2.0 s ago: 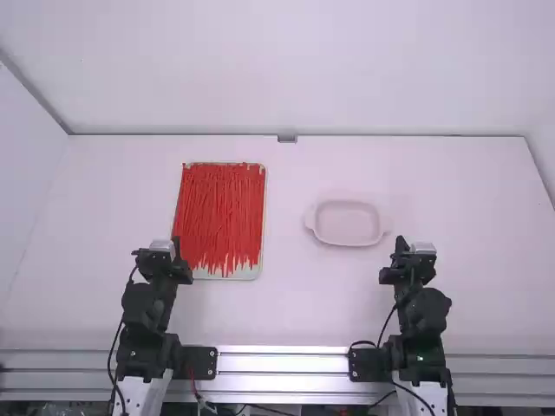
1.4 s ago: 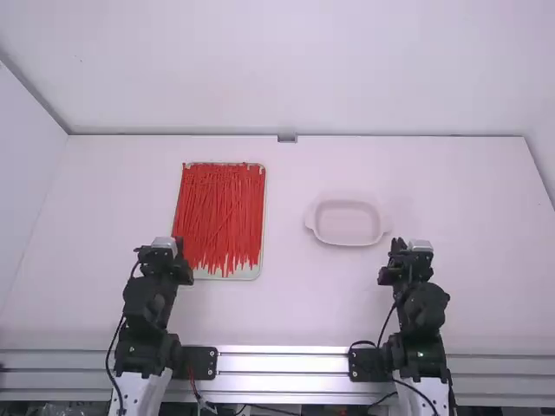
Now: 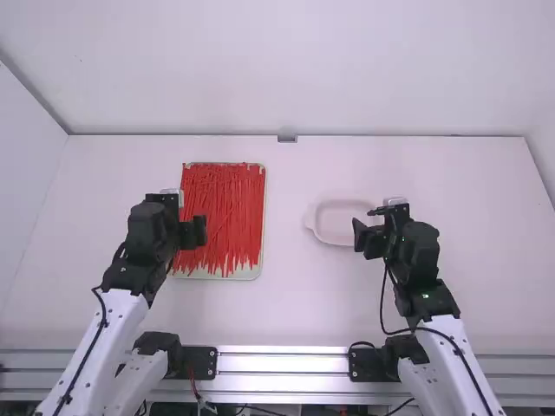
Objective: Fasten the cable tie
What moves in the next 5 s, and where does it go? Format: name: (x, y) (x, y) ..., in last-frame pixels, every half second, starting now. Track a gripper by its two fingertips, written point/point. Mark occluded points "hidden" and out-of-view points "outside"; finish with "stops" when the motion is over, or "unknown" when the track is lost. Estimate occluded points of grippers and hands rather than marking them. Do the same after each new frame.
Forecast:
robot's left gripper: (174, 219)/(206, 217) (176, 215)/(212, 212) (186, 209)/(220, 207) (180, 181)/(216, 180) (187, 164)/(222, 162) (193, 168)/(225, 168) (195, 178)/(224, 179) (199, 183)/(214, 183) (201, 189)/(212, 189) stops
robot's right gripper: (353, 219)/(385, 213) (339, 218)/(375, 211) (337, 216)/(372, 209) (331, 217)/(366, 207) stops

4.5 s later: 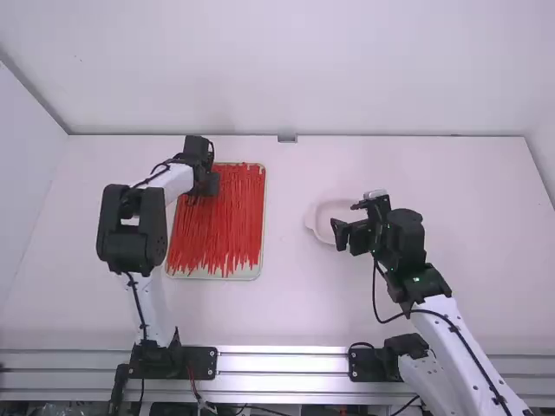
red cable tie: (192, 219) (192, 219) (193, 219) (189, 212) (186, 206) (189, 201) (221, 208) (252, 214) (265, 215) (270, 212) (278, 209)
robot's left gripper: (202, 188)/(209, 188) (201, 191)/(208, 191) (204, 190)/(205, 190) (200, 181)/(201, 181) (184, 144)/(185, 143) (177, 154)/(178, 154) (210, 164)/(211, 165) (255, 170)/(256, 170) (269, 172)/(270, 172) (268, 169)/(269, 170) (260, 164)/(270, 170)
robot's right gripper: (331, 220)/(366, 210) (331, 220)/(366, 210) (331, 220)/(366, 210) (331, 220)/(366, 210) (331, 220)/(366, 210) (321, 221)/(353, 207) (308, 221)/(334, 202) (287, 222)/(312, 200) (264, 207)/(291, 190) (261, 194)/(271, 186) (265, 191)/(265, 191)

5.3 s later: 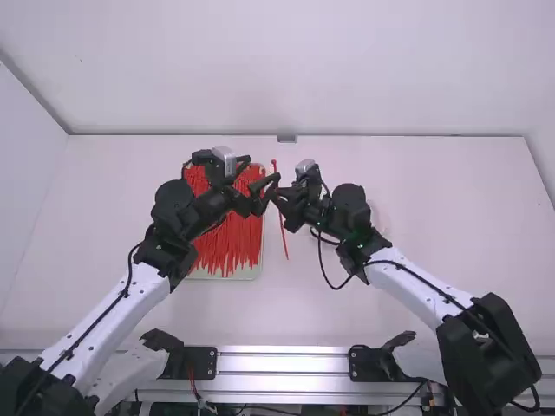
red cable tie: (280, 209) (303, 198) (300, 201) (300, 197) (301, 192) (301, 190) (299, 185) (297, 171) (298, 163) stops
robot's left gripper: (251, 158)/(279, 175) (234, 142)/(255, 173) (275, 143)/(272, 180) (301, 155)/(294, 180) (304, 158)/(302, 168) (307, 162)/(307, 162) (307, 159)/(307, 159) (300, 134)/(300, 134) (299, 124)/(299, 124) (299, 121)/(299, 121) (299, 118)/(299, 121)
robot's right gripper: (268, 190)/(268, 190) (288, 184)/(288, 184) (285, 192)/(285, 192) (286, 187)/(286, 187) (287, 181)/(287, 181) (287, 180)/(287, 180) (284, 196)/(291, 168) (287, 207)/(292, 174) (292, 213)/(293, 186) (291, 214)/(291, 202) (292, 208)/(292, 208)

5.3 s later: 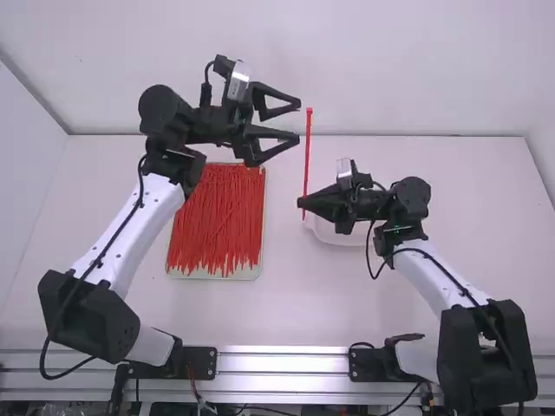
red cable tie: (307, 164) (349, 137) (364, 99) (352, 107) (338, 118) (324, 124) (312, 120) (302, 112) (306, 115) (303, 119) (295, 121)
robot's left gripper: (299, 103)/(297, 138) (282, 93)/(286, 124) (282, 92)/(286, 123) (279, 93)/(286, 121) (273, 86)/(287, 112) (273, 86)/(287, 112) (273, 83)/(286, 109) (273, 83)/(286, 108) (271, 77)/(286, 100) (280, 72)/(295, 90) (284, 78)/(286, 79)
robot's right gripper: (298, 202)/(298, 202) (330, 172)/(330, 172) (343, 139)/(343, 139) (339, 144)/(339, 144) (335, 155)/(335, 155) (329, 162)/(329, 162) (329, 154)/(329, 154) (317, 144)/(317, 144) (320, 153)/(320, 153) (319, 155)/(319, 155) (312, 158)/(312, 158)

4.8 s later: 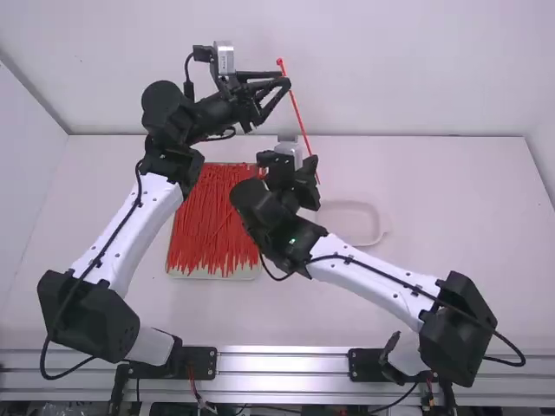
red cable tie: (299, 120) (288, 121) (276, 121) (268, 124) (270, 138) (269, 152) (268, 156) (277, 156) (285, 157) (290, 158) (294, 152)
robot's left gripper: (282, 75)/(289, 82) (285, 79)/(285, 79) (262, 75)/(262, 75) (262, 81)/(262, 81) (273, 102)/(273, 102) (276, 122)/(276, 122) (276, 127)/(276, 127) (281, 125)/(281, 125) (293, 126)/(293, 126) (298, 125)/(298, 125) (295, 108)/(294, 127)
robot's right gripper: (315, 157)/(315, 157) (309, 158)/(314, 159) (268, 168)/(308, 165) (262, 180)/(308, 163) (293, 170)/(336, 144) (309, 163)/(333, 128) (317, 163)/(323, 127) (294, 179)/(295, 138) (284, 170)/(286, 143) (285, 156)/(285, 156) (289, 151)/(289, 151)

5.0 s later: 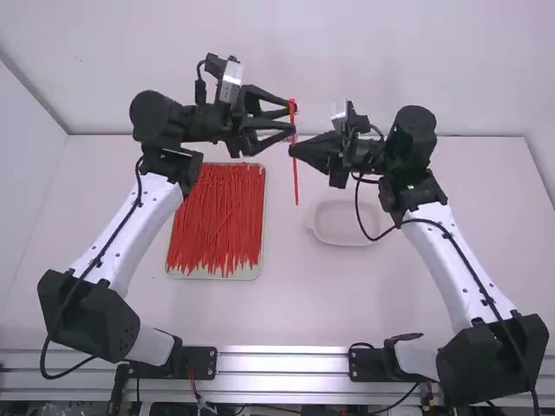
red cable tie: (294, 152) (293, 153) (287, 154) (283, 154) (281, 153) (279, 151) (282, 153) (288, 156) (293, 159) stops
robot's left gripper: (295, 108)/(294, 127) (294, 109)/(294, 114) (295, 111)/(295, 111) (273, 100)/(273, 100) (276, 81)/(276, 81) (278, 89)/(278, 89) (281, 96)/(281, 96) (291, 101)/(291, 101) (291, 99)/(291, 99) (294, 103)/(294, 103) (295, 103)/(295, 103)
robot's right gripper: (289, 151)/(289, 151) (289, 151)/(289, 151) (288, 162)/(291, 139) (306, 189)/(303, 139) (308, 195)/(302, 142) (306, 202)/(303, 152) (302, 210)/(302, 176) (296, 206)/(297, 187) (295, 202)/(296, 192) (294, 197)/(294, 194) (294, 195)/(294, 195)

